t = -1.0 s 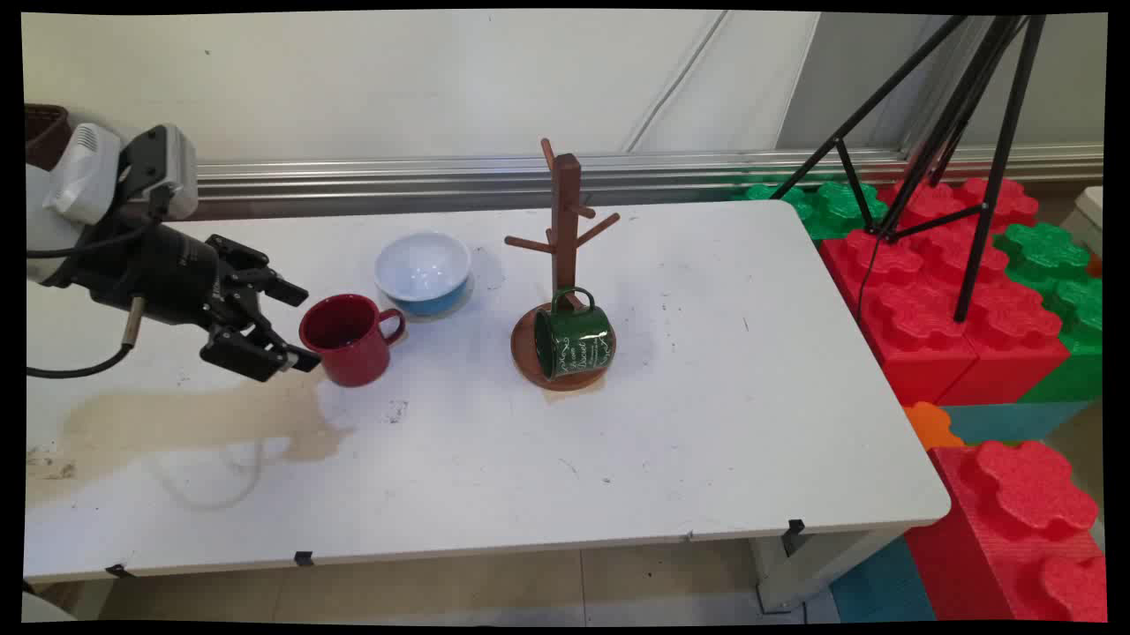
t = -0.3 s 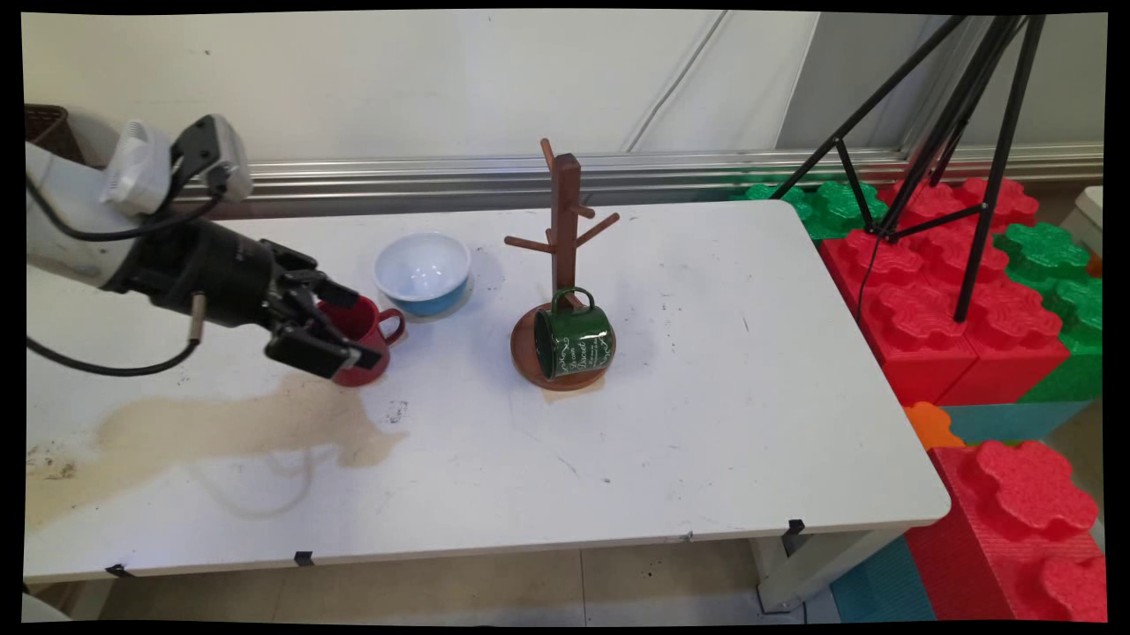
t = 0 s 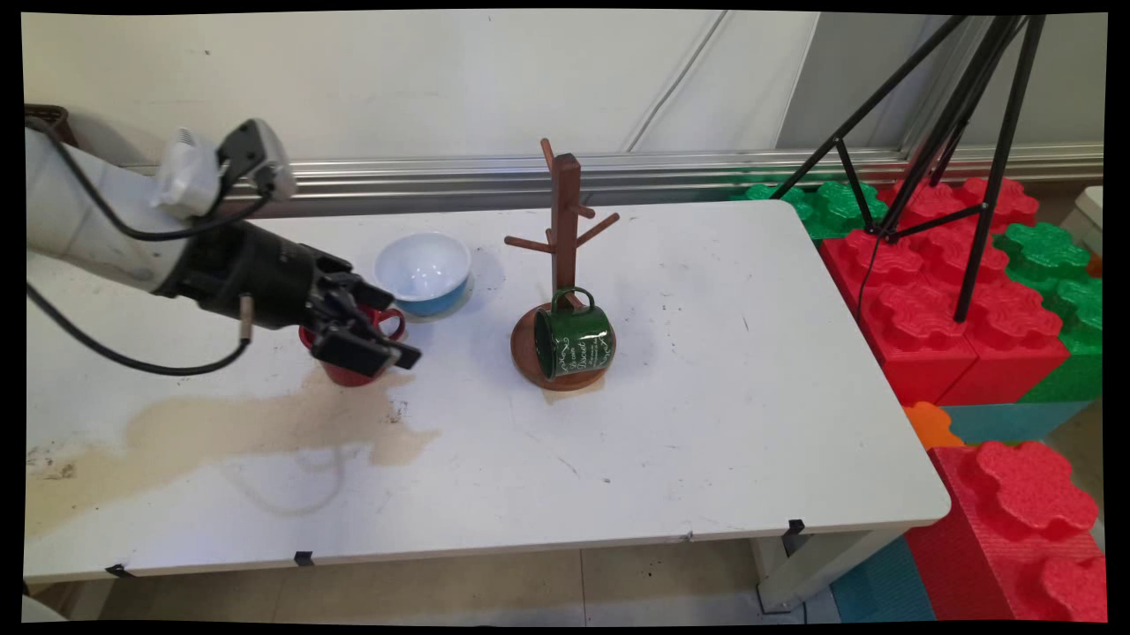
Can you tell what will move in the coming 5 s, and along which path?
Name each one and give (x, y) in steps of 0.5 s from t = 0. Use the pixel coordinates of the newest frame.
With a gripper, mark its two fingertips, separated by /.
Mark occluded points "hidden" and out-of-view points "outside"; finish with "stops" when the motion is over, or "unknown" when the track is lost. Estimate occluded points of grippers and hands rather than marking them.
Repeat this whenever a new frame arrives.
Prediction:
black two-finger gripper: (418, 356)/(392, 298) (467, 359)/(439, 306) (511, 365)/(478, 313) (544, 369)/(511, 319) (571, 369)/(536, 323) (588, 370)/(553, 324) (598, 373)/(563, 327) (604, 374)/(569, 330) (602, 372)/(572, 334) (589, 356)/(582, 347) (584, 355)/(578, 346)

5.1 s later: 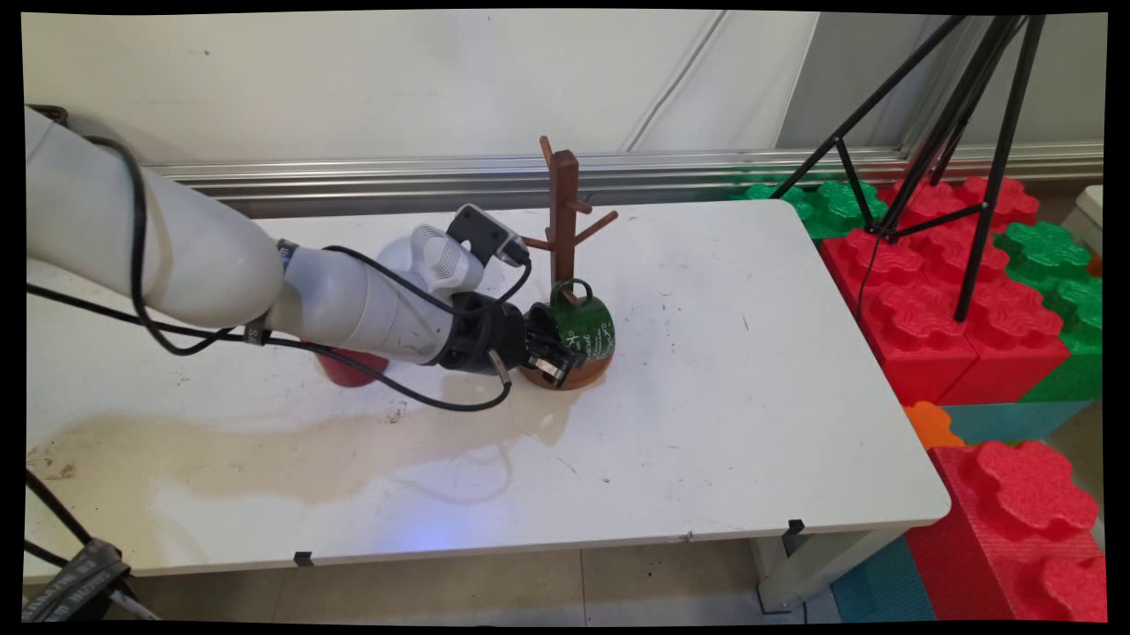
green patterned mug: (574, 328) (571, 336) (569, 344) (548, 351) (492, 355) (443, 360) (406, 375) (375, 394) (351, 407) (334, 420) (328, 425)
black two-finger gripper: (583, 355)/(577, 346) (579, 366)/(574, 356) (575, 377)/(571, 367) (551, 388)/(547, 377) (490, 393)/(486, 382) (438, 393)/(435, 383) (398, 402)/(394, 394) (365, 419)/(361, 410) (343, 429)/(340, 420) (327, 441)/(325, 432) (322, 446)/(320, 437)

